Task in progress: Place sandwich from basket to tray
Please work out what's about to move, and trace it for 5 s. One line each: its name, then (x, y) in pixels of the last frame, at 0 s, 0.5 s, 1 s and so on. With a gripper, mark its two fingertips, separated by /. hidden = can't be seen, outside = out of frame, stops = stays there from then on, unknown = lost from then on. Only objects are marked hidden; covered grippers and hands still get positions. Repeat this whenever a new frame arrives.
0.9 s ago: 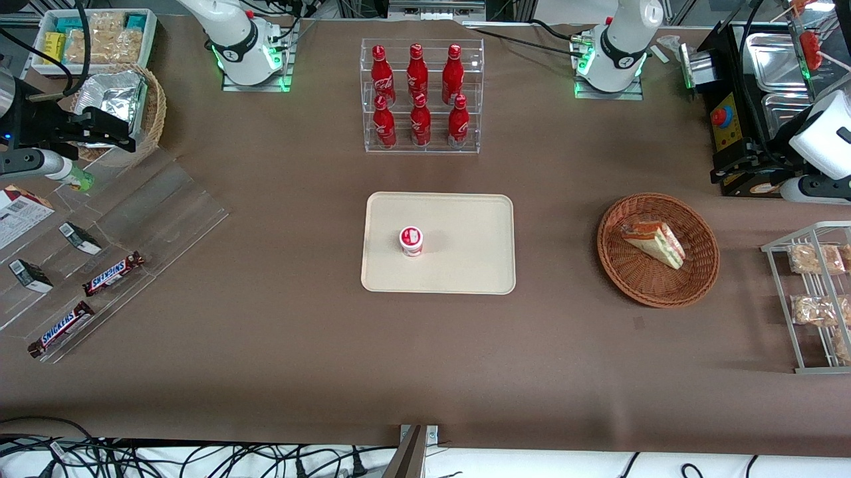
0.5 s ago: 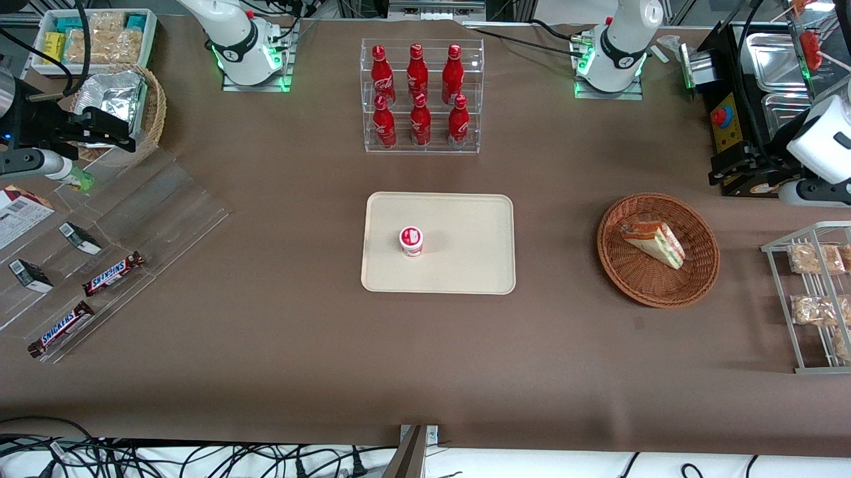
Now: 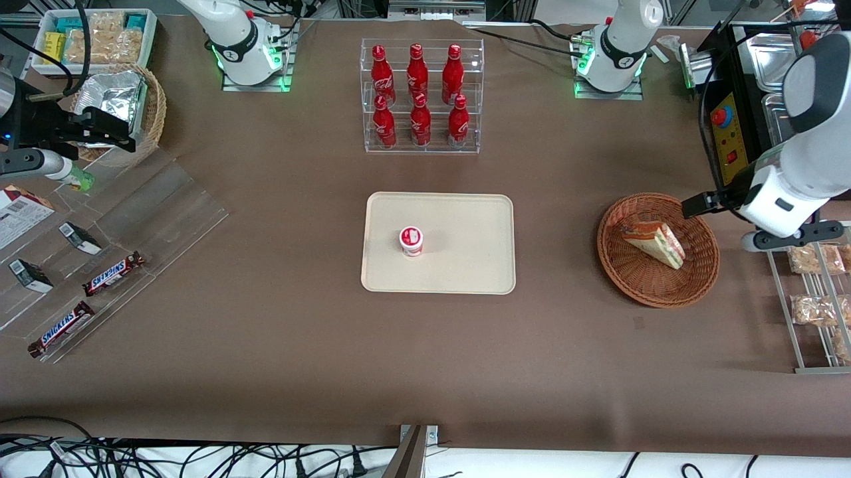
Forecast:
wrapped triangular sandwich: (657, 243) (657, 243) (657, 243) (657, 243) (657, 243) (657, 243) (662, 242) (681, 233) (672, 223) (606, 222) (534, 223)
gripper: (687, 213)/(734, 204) (673, 235)/(712, 218) (655, 240)/(685, 218) (656, 243)/(681, 218) (647, 247)/(669, 223) (649, 247)/(667, 226) (655, 243)/(662, 234) (681, 231)/(687, 226) (674, 218)/(682, 214) (588, 207)/(596, 206) (511, 207)/(519, 207)

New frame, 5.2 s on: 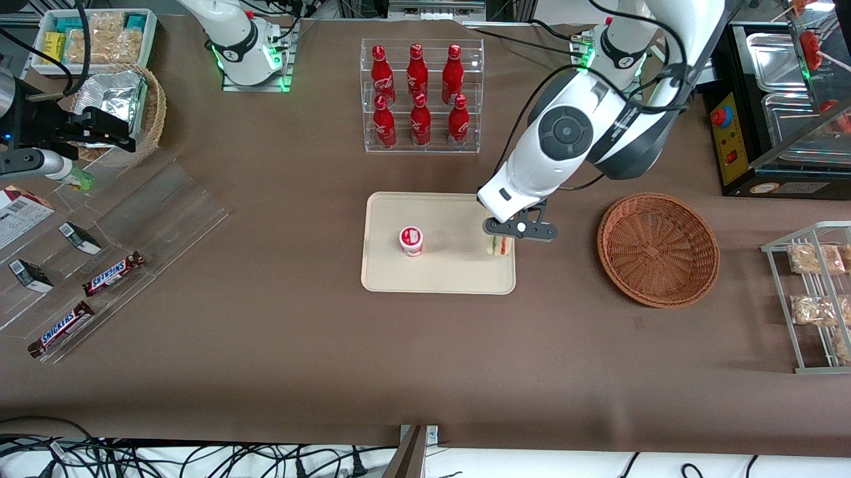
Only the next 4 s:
wrapped triangular sandwich: (500, 223) (478, 235) stops
gripper: (496, 211)/(504, 212) (474, 223)/(481, 223) (473, 227)/(479, 228) (460, 231)/(483, 231) (479, 256)/(519, 246) (547, 249)/(588, 227) (604, 236)/(646, 212) (698, 212)/(748, 199) (712, 191)/(768, 195)

